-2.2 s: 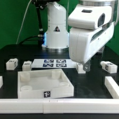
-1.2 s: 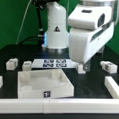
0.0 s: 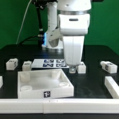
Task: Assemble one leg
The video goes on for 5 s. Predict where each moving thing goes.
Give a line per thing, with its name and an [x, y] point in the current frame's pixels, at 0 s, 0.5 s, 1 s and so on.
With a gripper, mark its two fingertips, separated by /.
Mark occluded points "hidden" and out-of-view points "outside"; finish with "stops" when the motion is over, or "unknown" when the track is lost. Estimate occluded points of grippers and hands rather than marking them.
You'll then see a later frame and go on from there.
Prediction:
white square tabletop: [45, 84] [45, 84] [45, 84] [45, 84] [45, 84] [45, 84] [49, 85] [58, 86] [67, 88] [79, 89] [86, 89]
gripper: [73, 71]/[74, 61] [61, 70]/[56, 61] [61, 71]/[57, 62] [51, 74]/[48, 65] [45, 78]/[42, 69] [44, 76]/[43, 72] [43, 74]/[43, 73] [47, 74]/[46, 73] [68, 77]/[68, 76] [82, 78]/[82, 77] [84, 78]/[83, 77]

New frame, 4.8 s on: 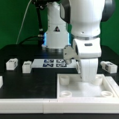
gripper: [84, 78]/[83, 77] [84, 79]/[83, 76] [85, 83]/[82, 73] [86, 75]/[84, 66] [87, 64]/[87, 57] [84, 64]/[90, 57] [91, 62]/[103, 58] [102, 60]/[114, 56] [100, 58]/[112, 55] [102, 60]/[115, 58] [102, 62]/[114, 60]

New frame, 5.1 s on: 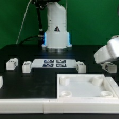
white table leg with tags: [109, 67] [109, 67] [109, 67] [108, 64] [108, 55] [109, 52] [110, 53] [108, 54] [104, 55] [101, 55] [107, 60]
gripper: [102, 63]/[114, 60] [102, 67]/[113, 64] [105, 66]/[110, 65] [105, 66]/[110, 65] [105, 55]/[111, 54] [106, 52]/[112, 51] [105, 53]/[111, 51] [106, 54]/[111, 53] [95, 53]/[102, 52] [94, 53]/[101, 52] [104, 64]/[113, 62]

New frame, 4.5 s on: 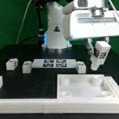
white table leg with tags: [101, 55] [107, 60] [112, 66] [110, 70] [110, 76] [110, 81] [110, 82] stops
gripper: [94, 53]/[101, 52] [104, 64]/[113, 62] [109, 66]/[117, 64] [104, 68]/[112, 66] [103, 75]/[112, 73] [104, 81]/[112, 79] [104, 81]/[113, 79] [99, 82]/[118, 79] [99, 77]/[118, 74] [100, 76]/outside [98, 78]/[116, 72]

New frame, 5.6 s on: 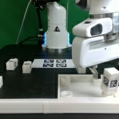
gripper: [99, 77]/[117, 71] [96, 76]/[115, 70] [97, 77]/[117, 71] [100, 78]/[118, 72] [104, 77]/[114, 73] [104, 77]/[113, 74] [103, 76]/[114, 75] [105, 75]/[116, 76] [101, 75]/outside [101, 78]/outside [102, 81]/[118, 74]

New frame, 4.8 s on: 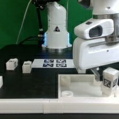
white table leg with tags: [110, 82] [110, 82] [110, 82] [109, 83] [107, 82] [108, 82] stops
gripper: [102, 80]/outside [98, 83]/[112, 75] [102, 81]/[109, 77] [101, 80]/[111, 78] [102, 78]/[113, 78] [105, 77]/[115, 79] [99, 77]/outside [100, 79]/outside [102, 80]/[118, 73] [106, 78]/[114, 75] [104, 78]/[114, 75]

